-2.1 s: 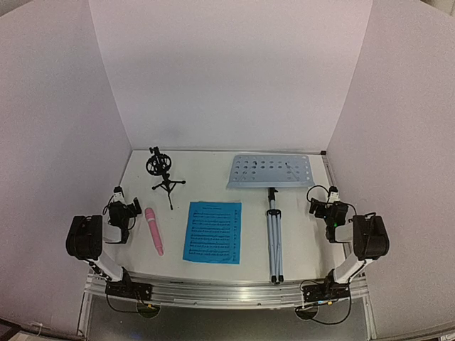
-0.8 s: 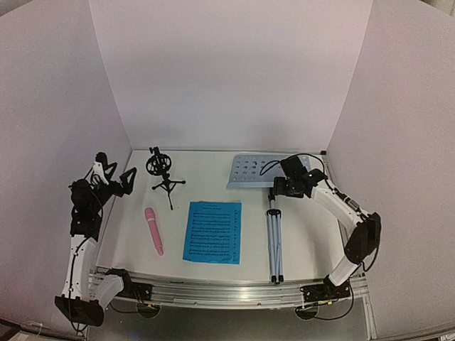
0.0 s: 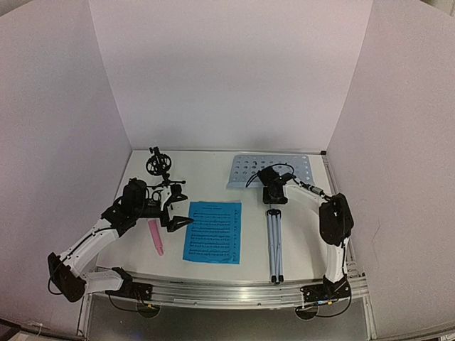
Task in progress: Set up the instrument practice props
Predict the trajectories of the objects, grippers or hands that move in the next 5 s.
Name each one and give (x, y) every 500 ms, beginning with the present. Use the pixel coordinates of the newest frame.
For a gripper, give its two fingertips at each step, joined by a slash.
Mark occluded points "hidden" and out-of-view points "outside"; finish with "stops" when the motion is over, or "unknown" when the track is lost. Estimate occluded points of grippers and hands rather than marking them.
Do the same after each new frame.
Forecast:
light blue music stand: (272, 199) (272, 198) (273, 198) (273, 198) (273, 198) (273, 198) (274, 188) (272, 164) (266, 139) (270, 123) (271, 121)
left gripper: (188, 198)/(193, 220) (187, 194)/(193, 218) (186, 193)/(192, 217) (186, 193)/(192, 217) (185, 191)/(191, 216) (184, 190)/(191, 215) (188, 188)/(196, 211) (206, 184)/(215, 203) (238, 179)/(247, 195) (254, 176)/(262, 190) (261, 179)/(266, 186)
right gripper: (265, 201)/(279, 201) (265, 203)/(278, 203) (266, 205)/(278, 205) (268, 206)/(277, 206) (268, 206)/(277, 206) (268, 205)/(277, 205) (269, 196)/(278, 196) (268, 178)/(276, 178) (264, 158)/(272, 158) (265, 152)/(273, 152) (264, 151)/(272, 151)

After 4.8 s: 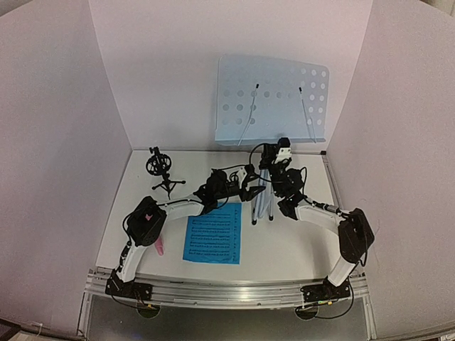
light blue music stand: (271, 121) (273, 122) (279, 124) (281, 127) (277, 130) (277, 131) (275, 131) (276, 130) (279, 132) (285, 137) (289, 142)
left gripper: (259, 176)/(266, 188) (262, 181)/(266, 186) (264, 183)/(267, 186) (264, 185)/(267, 188) (263, 187)/(265, 190) (263, 187)/(264, 190) (262, 187)/(264, 190) (262, 186)/(264, 188) (264, 188)/(265, 191) (266, 195)/(267, 199) (267, 202)/(268, 205)
right gripper: (264, 151)/(272, 151) (265, 152)/(273, 152) (269, 156)/(277, 155) (269, 162)/(279, 160) (268, 187)/(279, 181) (265, 198)/(277, 191) (269, 189)/(278, 185) (270, 187)/(276, 185) (273, 190)/(277, 189) (279, 199)/(284, 197) (284, 205)/(288, 203)

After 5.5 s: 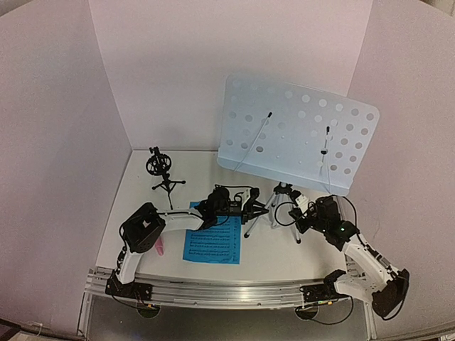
light blue music stand: (294, 148) (294, 143) (293, 135) (291, 134) (293, 135) stops
left gripper: (268, 208)/(269, 212) (268, 204)/(269, 207) (267, 196)/(268, 199) (266, 194)/(267, 198) (266, 198)/(267, 201) (269, 198)/(271, 201) (270, 196)/(271, 200) (268, 195)/(269, 198) (268, 195)/(269, 198) (268, 195)/(269, 198) (266, 186)/(268, 195)
right gripper: (289, 212)/(293, 210) (289, 208)/(293, 206) (288, 200)/(293, 198) (287, 199)/(291, 197) (288, 201)/(293, 199) (293, 202)/(297, 200) (299, 200)/(305, 196) (303, 199)/(311, 194) (302, 200)/(311, 195) (302, 200)/(311, 195) (300, 203)/(309, 198)

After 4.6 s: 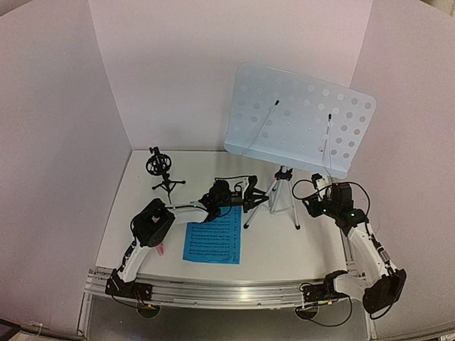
light blue music stand: (295, 134) (295, 134) (296, 133) (298, 133) (296, 134) (296, 134) (296, 134) (298, 134) (303, 145) stops
left gripper: (268, 195)/(269, 198) (266, 184)/(268, 194) (266, 170)/(269, 185) (272, 161)/(278, 172) (274, 173)/(277, 182) (271, 190)/(274, 197) (272, 192)/(274, 196) (272, 195)/(274, 199) (273, 204)/(274, 208) stops
right gripper: (301, 200)/(311, 195) (299, 204)/(308, 199) (299, 204)/(309, 199) (306, 191)/(317, 186) (304, 190)/(314, 185) (295, 199)/(304, 194) (285, 199)/(294, 193) (288, 204)/(293, 201) (293, 214)/(298, 211) (295, 216)/(300, 212) (302, 213)/(311, 208)

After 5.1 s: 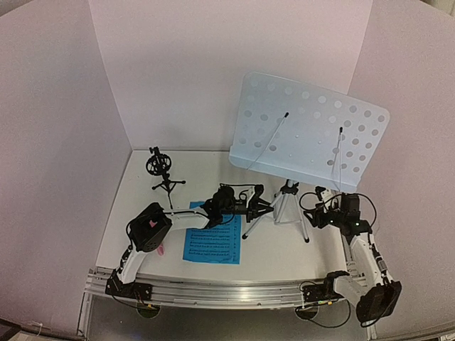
right gripper: (304, 212)/(313, 207) (313, 191)/(323, 184) (309, 184)/(318, 177) (301, 186)/(309, 179) (296, 183)/(303, 178) (296, 182)/(301, 178) (296, 181)/(299, 178) (296, 182)/(299, 178) (300, 183)/(305, 178) (311, 184)/(318, 176) (305, 188)/(313, 181)

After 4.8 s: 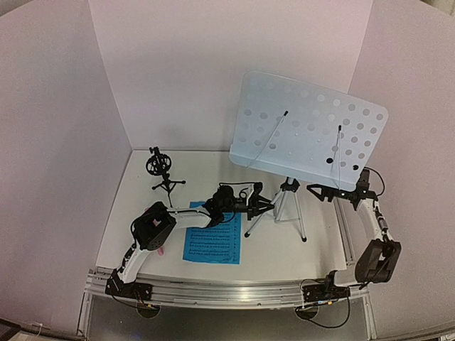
right gripper: (306, 187)/(314, 180) (301, 189)/(309, 181) (297, 191)/(305, 182) (297, 188)/(303, 182) (297, 185)/(300, 181) (296, 183)/(299, 181) (296, 183)/(299, 180) (295, 183)/(298, 180) (294, 181)/(298, 179) (294, 181)/(297, 178) (294, 187)/(298, 180)

